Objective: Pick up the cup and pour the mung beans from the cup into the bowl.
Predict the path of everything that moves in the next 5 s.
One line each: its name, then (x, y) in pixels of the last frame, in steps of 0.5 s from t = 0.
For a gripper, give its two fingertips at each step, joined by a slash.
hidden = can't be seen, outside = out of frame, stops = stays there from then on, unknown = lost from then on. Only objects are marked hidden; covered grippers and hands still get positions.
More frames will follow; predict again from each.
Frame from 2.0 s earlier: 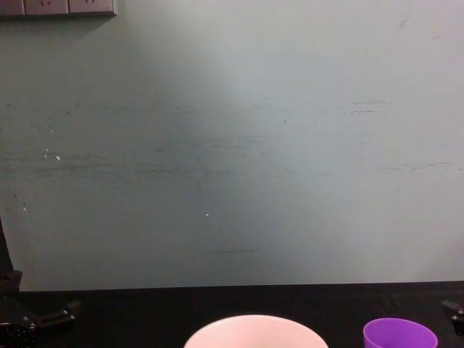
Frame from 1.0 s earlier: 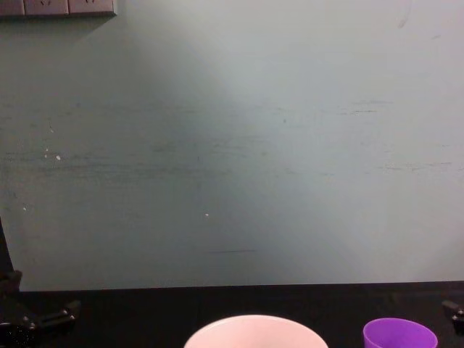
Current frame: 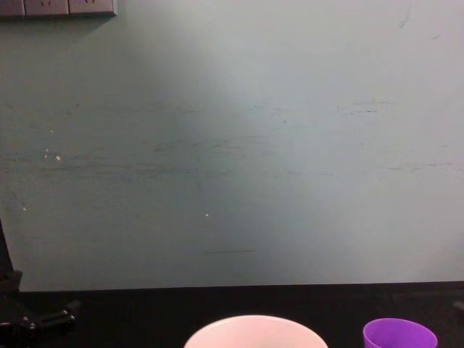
purple plastic cup: (400, 338) (400, 338) (400, 338) (400, 338) (397, 337) (398, 337) (400, 331) (418, 247) (422, 190) (422, 180) (421, 181)
right gripper: (455, 306)/(463, 278) outside (392, 347)/(434, 335) (373, 347)/(416, 327) (362, 347)/(404, 327) (363, 347)/(403, 328) (363, 337)/(410, 314) (377, 230)/(425, 217) (380, 166)/(430, 157) (380, 155)/(430, 147) (380, 156)/(429, 148)

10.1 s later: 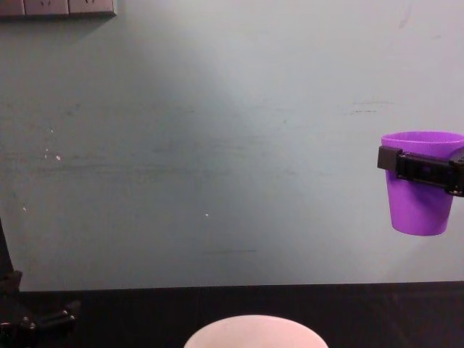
purple plastic cup: (421, 181) (421, 181) (421, 181) (405, 194) (384, 211) (363, 227) (342, 256) (335, 263) (330, 268) (324, 272) (322, 270)
mung beans: hidden hidden hidden hidden hidden hidden hidden hidden hidden (318, 291) (303, 304)
right gripper: (380, 157)/(429, 149) (380, 157)/(429, 149) (380, 157)/(429, 149) (363, 175)/(409, 161) (343, 196)/(384, 176) (322, 218)/(360, 191) (307, 273)/(328, 219) (307, 288)/(314, 227) (305, 295)/(302, 235) (304, 302)/(287, 244) (306, 306)/(279, 250)

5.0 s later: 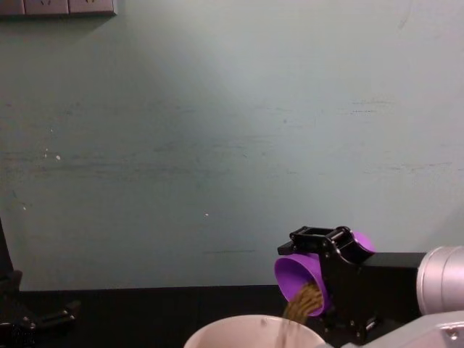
purple plastic cup: (322, 270) (320, 257) (324, 246) (342, 240) (383, 252) (413, 303) (418, 317) (422, 329) (422, 333) (421, 338) (420, 339)
right gripper: (306, 306)/(279, 250) (306, 294)/(274, 241) (313, 284)/(276, 234) (321, 274)/(302, 215) (347, 270)/(371, 209) (373, 300)/(416, 264) (380, 321)/(422, 290) (384, 338)/(426, 310) (381, 339)/(423, 308) (378, 341)/(420, 307) (381, 315)/(424, 282)

